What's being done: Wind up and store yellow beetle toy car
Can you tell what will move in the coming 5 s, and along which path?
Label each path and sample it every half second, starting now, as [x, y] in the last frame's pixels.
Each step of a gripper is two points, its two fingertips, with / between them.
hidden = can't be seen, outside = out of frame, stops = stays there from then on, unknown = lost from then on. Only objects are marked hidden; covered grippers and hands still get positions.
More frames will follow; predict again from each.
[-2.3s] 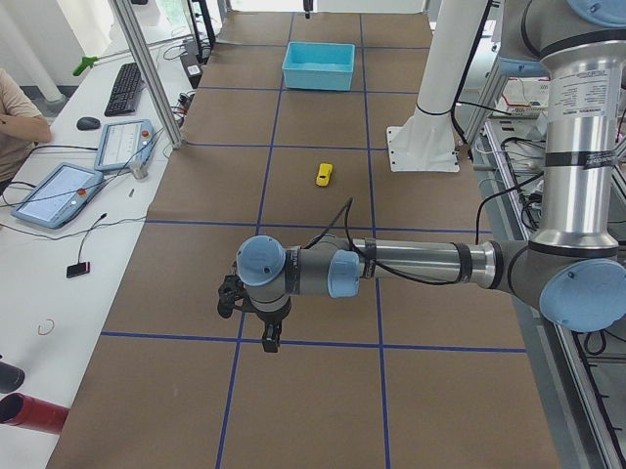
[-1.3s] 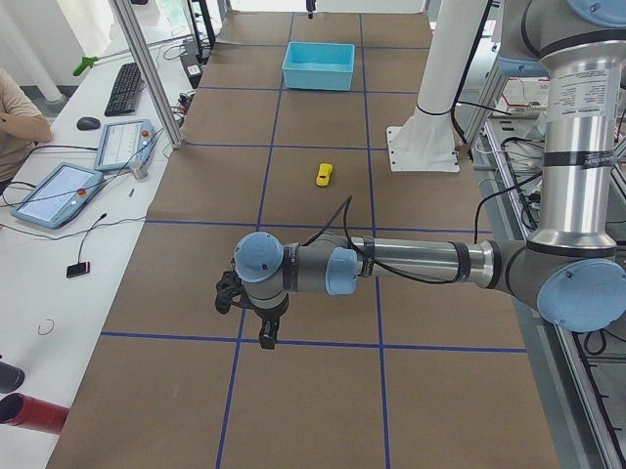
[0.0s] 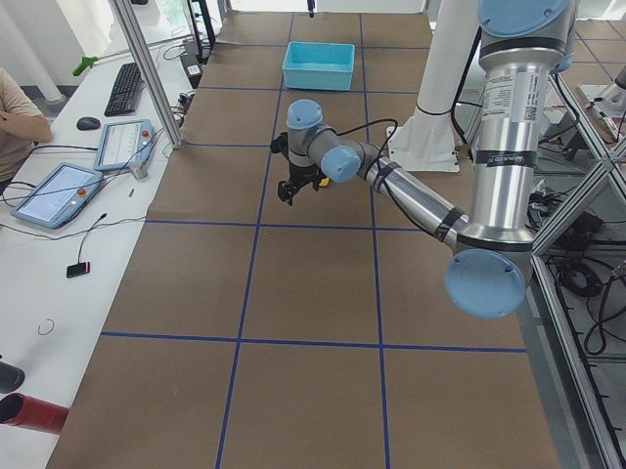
robot's left gripper: [289, 206]/[313, 192] [309, 173]/[334, 169] [313, 171]/[338, 173] [313, 168]/[337, 171] [316, 167]/[339, 168] [316, 168]/[339, 171] [317, 169]/[339, 172] [317, 169]/[339, 172] [313, 166]/[335, 170] stops

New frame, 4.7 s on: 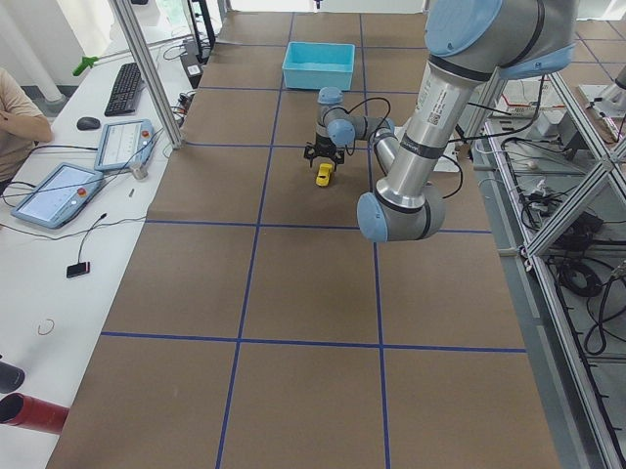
yellow beetle toy car: [324, 174] [322, 172] [321, 170] [317, 171] [309, 176] [309, 185] [314, 196] [316, 203] [317, 208] stops
robot's left gripper: [312, 168]/[334, 171] [314, 169]/[334, 172] [318, 170]/[330, 172] [308, 164]/[320, 166] [301, 172]/[313, 173] [302, 180]/[316, 182] [307, 191]/[320, 192] [311, 200]/[324, 201] [311, 204]/[324, 204] stops

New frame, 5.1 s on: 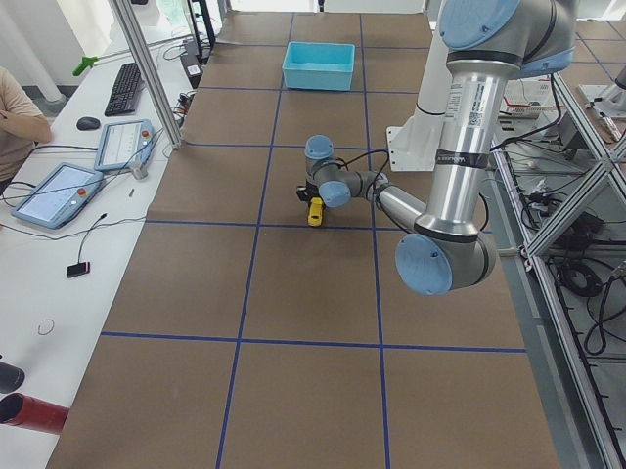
yellow beetle toy car: [315, 212] [316, 215] [318, 217] [319, 220] [320, 222] [321, 224] [321, 226] [322, 228] stops
robot's left gripper: [310, 206]/[323, 208] [311, 210]/[324, 211] [313, 212]/[325, 213] [314, 215]/[327, 217] [315, 217]/[328, 219] [315, 219]/[328, 221] [317, 221]/[330, 222] stops

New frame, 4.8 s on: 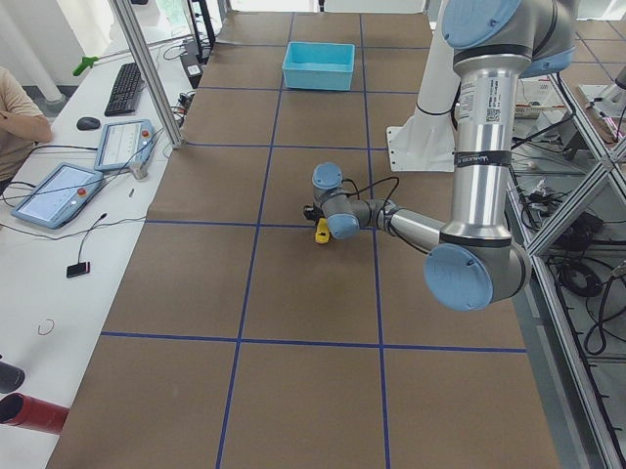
yellow beetle toy car: [323, 231] [323, 232] [323, 234] [324, 234] [329, 208] [334, 183] [336, 162] [339, 140] [339, 135] stops
robot's left gripper: [318, 224]/[331, 225] [318, 226]/[332, 228] [318, 227]/[331, 229] [318, 229]/[332, 231] [304, 229]/[329, 233] [291, 235]/[318, 236] [276, 251]/[303, 247] [263, 276]/[287, 260] [260, 323]/[273, 293] [269, 356]/[273, 319] [267, 355]/[272, 317]
robot's right gripper: [324, 14]/[325, 5] [324, 14]/[325, 5] [324, 14]/[325, 5] [324, 14]/[325, 6] [324, 14]/[325, 6] [324, 14]/[325, 6] [324, 14]/[325, 5] [322, 13]/[323, 4] [316, 15]/[314, 6] [299, 29]/[292, 22] [312, 60]/[295, 56]

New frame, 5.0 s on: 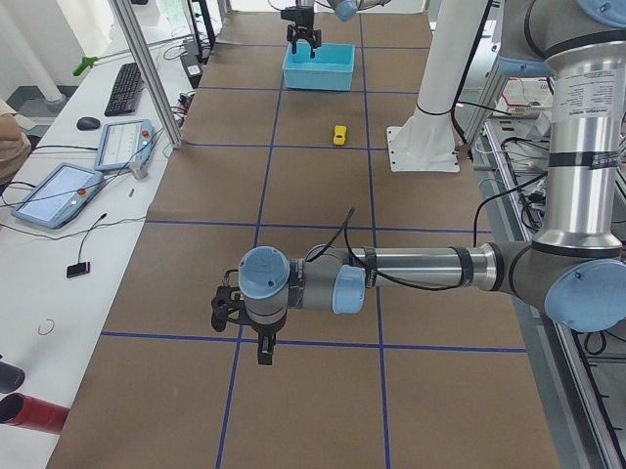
yellow beetle toy car: [339, 135] [339, 135] [339, 135] [339, 135] [339, 135] [339, 135] [338, 134] [337, 133] [334, 125] [328, 93] [321, 61]
robot's right gripper: [310, 58]/[294, 54] [332, 81]/[311, 78] [347, 103]/[326, 101] [354, 118]/[333, 115] [351, 128]/[331, 125] [349, 134]/[329, 130] [350, 137]/[330, 133] [346, 139]/[332, 137] [335, 132]/[326, 130] [320, 100]/[310, 98] [320, 61]/[310, 59]

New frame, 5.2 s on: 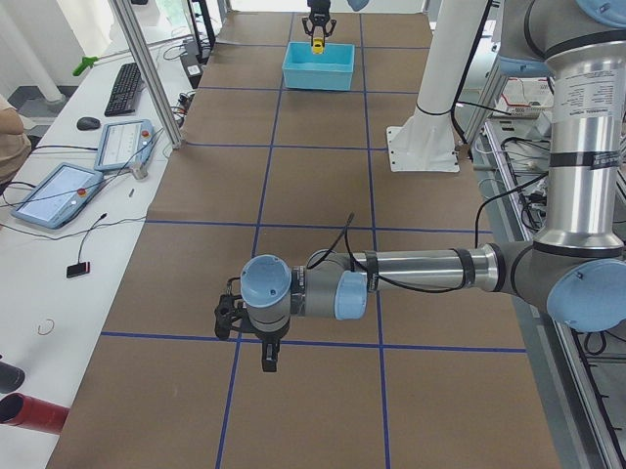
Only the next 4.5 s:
yellow beetle toy car: [318, 45] [318, 52] [319, 59] [319, 64] hidden hidden hidden hidden hidden hidden
robot's right gripper: [324, 47]/[314, 47] [323, 49]/[314, 48] [320, 60]/[311, 60] [326, 69]/[317, 70] [327, 74]/[319, 75] [327, 75]/[316, 76] [329, 69]/[311, 70] [320, 45]/[301, 43] [307, 25]/[293, 19] [302, 13]/[301, 6]

